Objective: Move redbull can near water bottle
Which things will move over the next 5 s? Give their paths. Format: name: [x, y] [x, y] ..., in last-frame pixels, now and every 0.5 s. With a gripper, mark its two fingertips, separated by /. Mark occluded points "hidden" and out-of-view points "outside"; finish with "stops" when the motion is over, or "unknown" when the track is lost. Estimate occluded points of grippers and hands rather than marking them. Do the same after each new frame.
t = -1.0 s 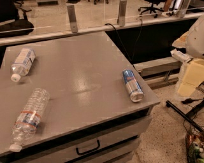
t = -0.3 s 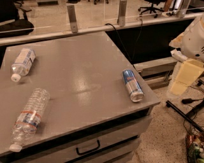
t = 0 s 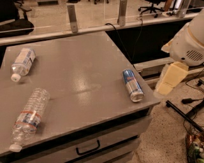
Red Bull can: [133, 85] [133, 85] [129, 90] [123, 96] [119, 100] [118, 96] [113, 90] [106, 84] [92, 81] [77, 87] [65, 96]
robot gripper: [158, 96]/[162, 49] [136, 99]/[143, 62] [126, 105]/[136, 71] [121, 112]/[133, 79] [120, 114]/[132, 85] [122, 107]/[128, 89] [119, 101]/[123, 87] [115, 94]/[119, 81] [104, 91]/[108, 77] [90, 96]/[94, 83] [80, 104]/[84, 90]

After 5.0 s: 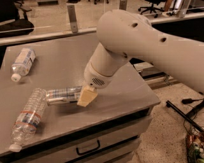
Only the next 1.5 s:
Red Bull can: [65, 96] [62, 102] [63, 103] [64, 104]
robot gripper: [80, 104]/[84, 90] [77, 110]/[81, 95] [77, 117]/[83, 93] [78, 124]/[85, 90]

